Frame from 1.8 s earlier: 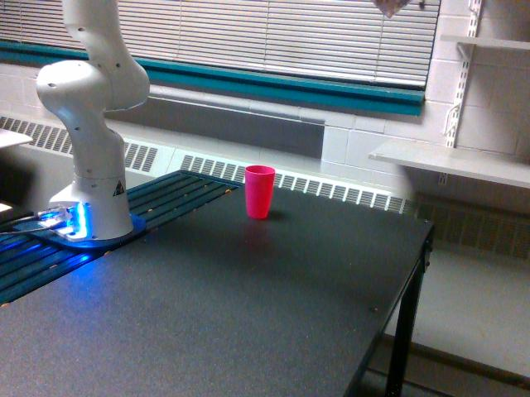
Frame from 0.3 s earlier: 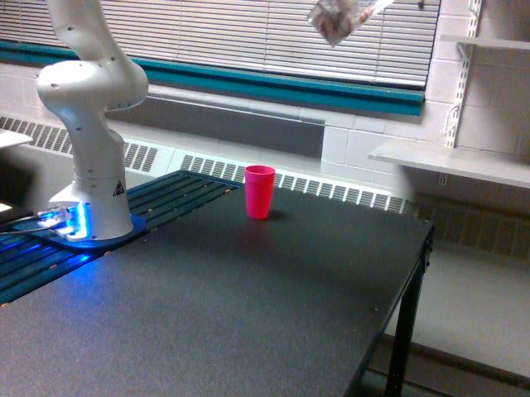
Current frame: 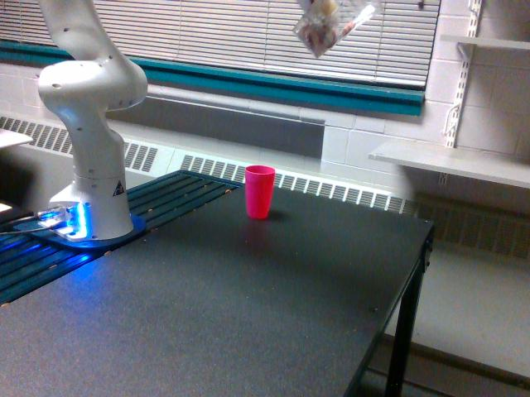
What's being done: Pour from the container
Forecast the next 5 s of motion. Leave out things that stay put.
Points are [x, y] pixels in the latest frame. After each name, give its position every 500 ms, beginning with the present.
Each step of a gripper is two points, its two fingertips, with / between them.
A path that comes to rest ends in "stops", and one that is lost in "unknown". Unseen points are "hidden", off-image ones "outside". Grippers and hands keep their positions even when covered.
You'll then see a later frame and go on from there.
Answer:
clear plastic cup: [335, 20] [312, 32] [289, 48] [273, 65] [266, 73] [262, 79] [259, 86] [256, 93] [254, 100] [251, 107] [248, 118]
shiny wrapped candy: [347, 29] [321, 44] [295, 63] [277, 81] [269, 88] [264, 93] [260, 99] [257, 106] [254, 113] [251, 119] [249, 129]
pile of wrapped candies: [318, 38] [294, 51] [270, 67] [255, 83] [250, 89] [246, 93] [243, 99] [242, 105] [240, 111] [237, 116] [234, 126]
gripper: [325, 34]/[325, 36] [304, 47]/[304, 49] [282, 64]/[281, 65] [268, 82]/[267, 83] [262, 89]/[260, 91] [259, 92]/[258, 93] [258, 96]/[256, 97] [256, 103]/[254, 104] [254, 110]/[252, 111] [250, 116]/[248, 117] [245, 127]/[243, 127]

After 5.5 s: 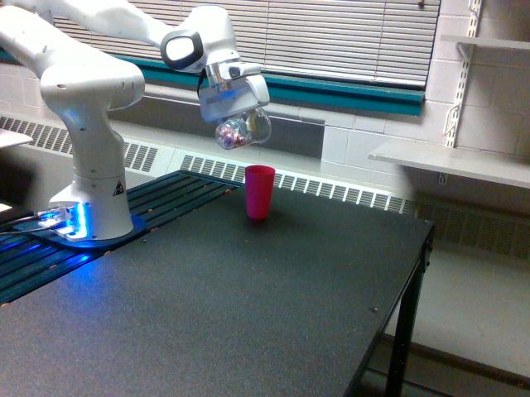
clear plastic cup: [244, 128] [244, 133] [243, 136] [243, 140] [243, 144] [243, 146] [243, 147] [243, 148] stops
shiny wrapped candy: [247, 139] [247, 145] [246, 147] [246, 153] [247, 157] [247, 160] [239, 184] [232, 209] [224, 231] [218, 235] [218, 235]
pile of wrapped candies: [231, 136] [232, 142] [231, 145] [230, 149] [232, 153] [234, 154] [234, 155] [235, 156] [236, 156] stops
gripper: [243, 136]/[241, 137] [243, 141]/[241, 142] [242, 144]/[240, 145] [242, 148]/[239, 149] [242, 152]/[239, 152] [243, 153]/[240, 154] [243, 154]/[240, 154] stops

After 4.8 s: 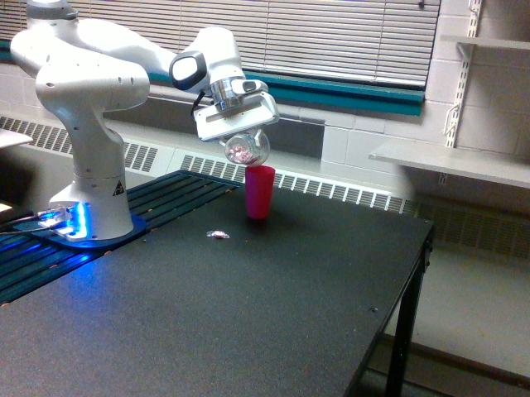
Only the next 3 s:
pile of wrapped candies: [240, 154] [240, 155] [243, 155] [248, 158] [258, 169] hidden hidden
gripper: [247, 154]/[244, 155] [247, 156]/[244, 156] [249, 156]/[246, 157] [252, 157]/[249, 158] [255, 157]/[252, 158] [256, 157]/[253, 158] [258, 154]/[255, 155]

